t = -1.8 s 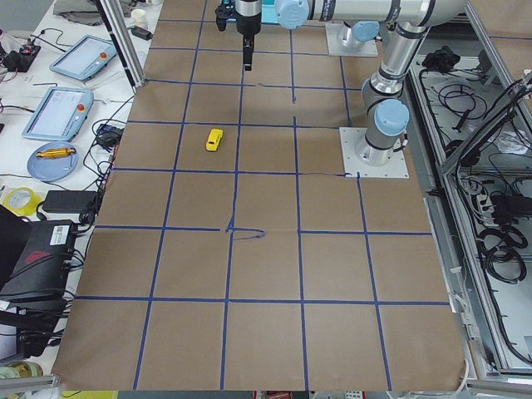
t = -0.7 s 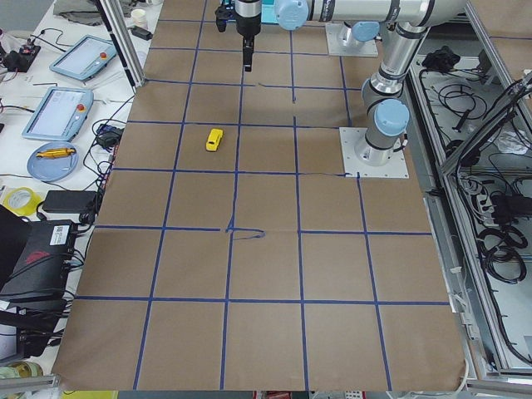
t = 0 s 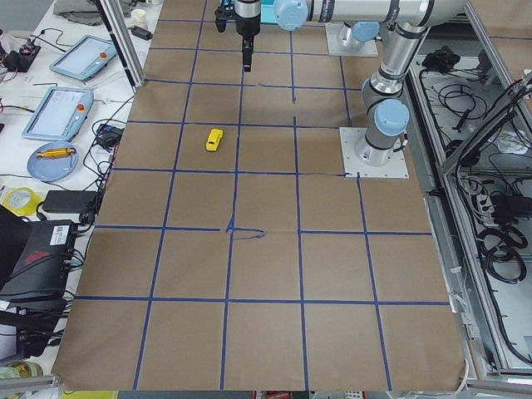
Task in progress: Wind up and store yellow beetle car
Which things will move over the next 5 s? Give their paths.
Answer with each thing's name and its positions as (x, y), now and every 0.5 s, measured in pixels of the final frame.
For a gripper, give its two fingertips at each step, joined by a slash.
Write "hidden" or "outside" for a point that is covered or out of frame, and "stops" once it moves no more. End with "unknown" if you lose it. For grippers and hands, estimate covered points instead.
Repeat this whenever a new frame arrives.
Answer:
robot's left gripper: (248, 72)/(249, 55) (248, 72)/(249, 54) (247, 72)/(249, 54) (247, 72)/(249, 54) (247, 72)/(249, 54) (240, 75)/(247, 58) (227, 85)/(245, 74) (222, 97)/(244, 93) (210, 121)/(232, 123) (205, 135)/(226, 138) (199, 136)/(219, 139)

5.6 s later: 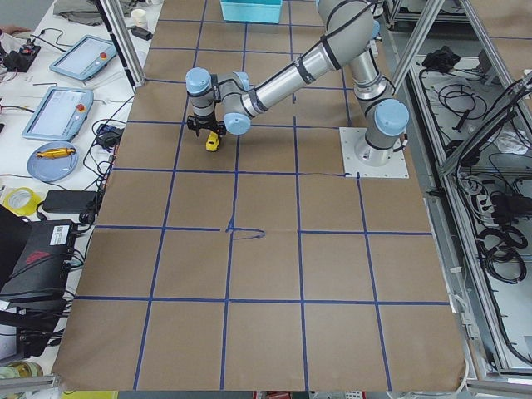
yellow toy car: (214, 140) (214, 140) (214, 140) (215, 140) (216, 141) (216, 142) (215, 144) (214, 148) (213, 153) (212, 156) (211, 158)
robot's left gripper: (200, 135)/(219, 138) (205, 133)/(223, 136) (207, 134)/(224, 137) (209, 136)/(223, 138) (211, 138)/(223, 140) (212, 141)/(222, 142) (210, 145)/(220, 146) (209, 150)/(219, 151) (209, 153)/(219, 154) (208, 155)/(218, 156) (207, 158)/(217, 159)

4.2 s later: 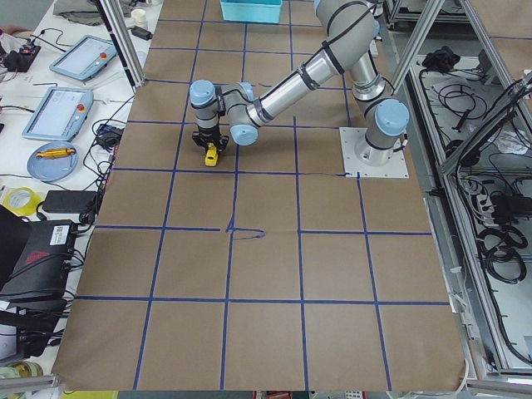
yellow toy car: (212, 155) (211, 157) (211, 160) (210, 162) (217, 138) (223, 109) (230, 77) (236, 45) hidden hidden hidden
robot's left gripper: (209, 155)/(219, 156) (208, 156)/(218, 158) (207, 159)/(217, 160) (207, 161)/(218, 162) (200, 157)/(222, 160) (200, 156)/(222, 159) (202, 150)/(224, 152) (209, 132)/(231, 129) (218, 100)/(239, 92) (235, 79)/(252, 66) (247, 60)/(257, 45)
robot's right gripper: outside outside outside outside outside outside outside outside outside outside (243, 12)/(230, 5)

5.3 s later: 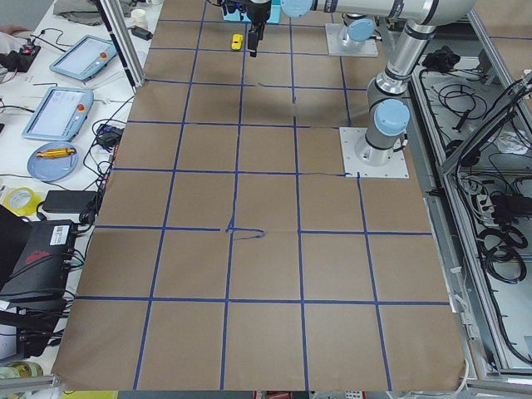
yellow toy car: (237, 42) (237, 42) (237, 42) (236, 40) (235, 33) (234, 28) hidden hidden hidden hidden hidden
robot's left gripper: (254, 57)/(259, 41) (256, 55)/(260, 39) (254, 63)/(256, 47) (249, 65)/(250, 49) stops
robot's right gripper: (242, 22)/(227, 17) (244, 35)/(227, 32) (245, 40)/(230, 39) (243, 42)/(232, 41) (240, 40)/(233, 39) (237, 17)/(230, 16) outside outside (254, 3)/(248, 3) outside outside

